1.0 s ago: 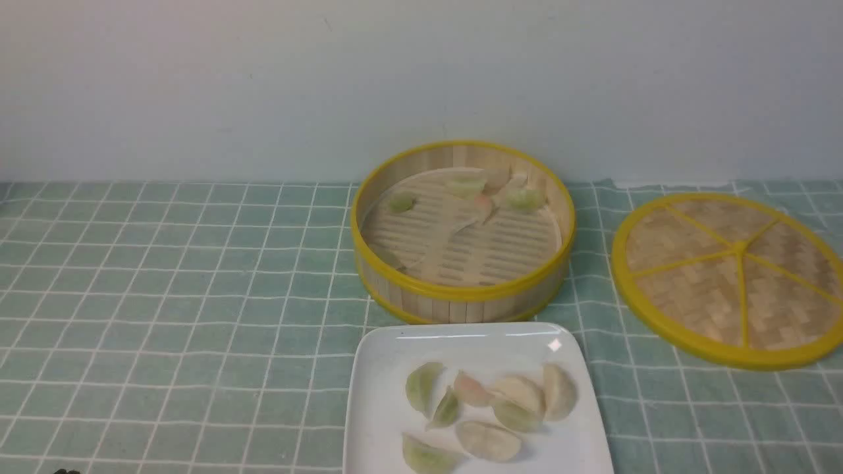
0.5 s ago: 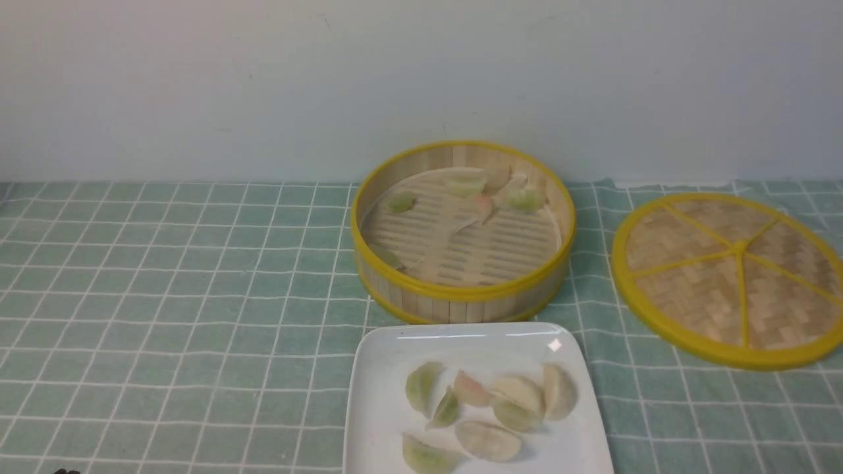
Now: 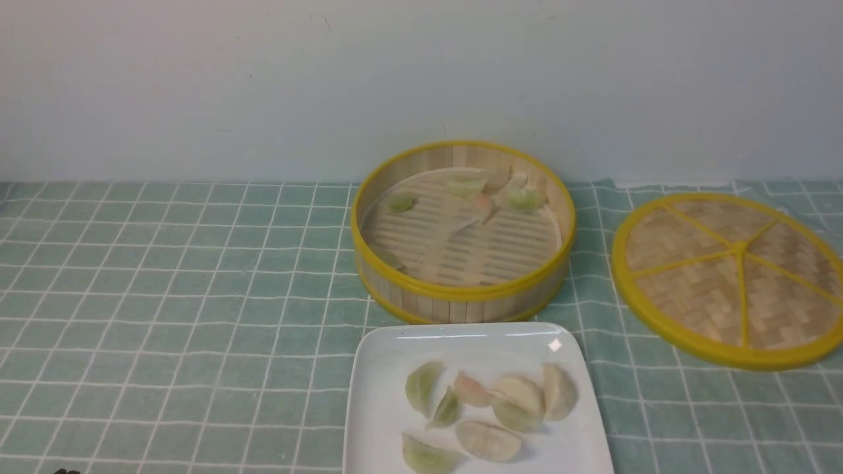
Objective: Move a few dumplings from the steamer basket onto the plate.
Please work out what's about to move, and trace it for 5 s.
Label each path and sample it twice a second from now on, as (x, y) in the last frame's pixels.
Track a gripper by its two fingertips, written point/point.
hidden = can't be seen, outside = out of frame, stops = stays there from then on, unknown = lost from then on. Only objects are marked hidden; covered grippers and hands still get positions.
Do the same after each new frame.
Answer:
pale green dumpling: (524, 199) (524, 199) (524, 199) (524, 199) hidden hidden hidden (568, 184) (547, 342) (524, 431) (519, 429)
robot's right gripper: outside outside outside (602, 136)/(603, 136) (504, 181)/(518, 167) (499, 211)/(521, 181) (516, 204)/(526, 193) (537, 152)/(551, 141) (531, 359)/(545, 347) (498, 406)/(521, 381) (515, 270)/(531, 260)

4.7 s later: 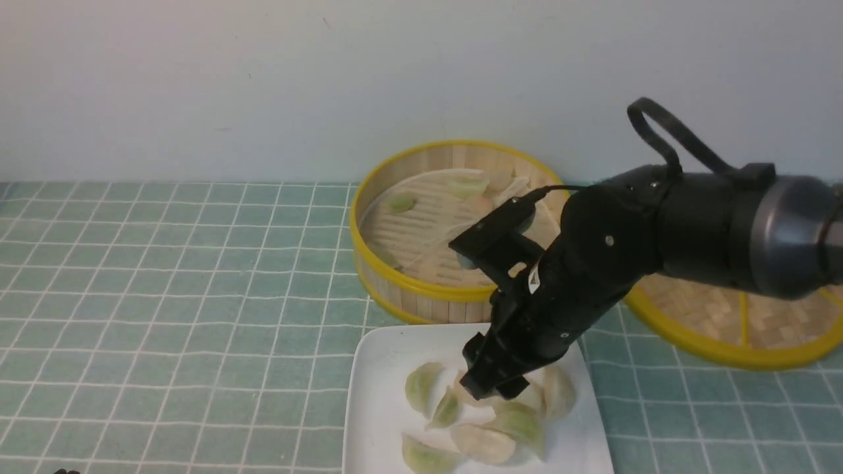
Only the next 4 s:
robot's right gripper: (481, 385)/(514, 354) (623, 141)/(624, 140) outside outside outside outside stops

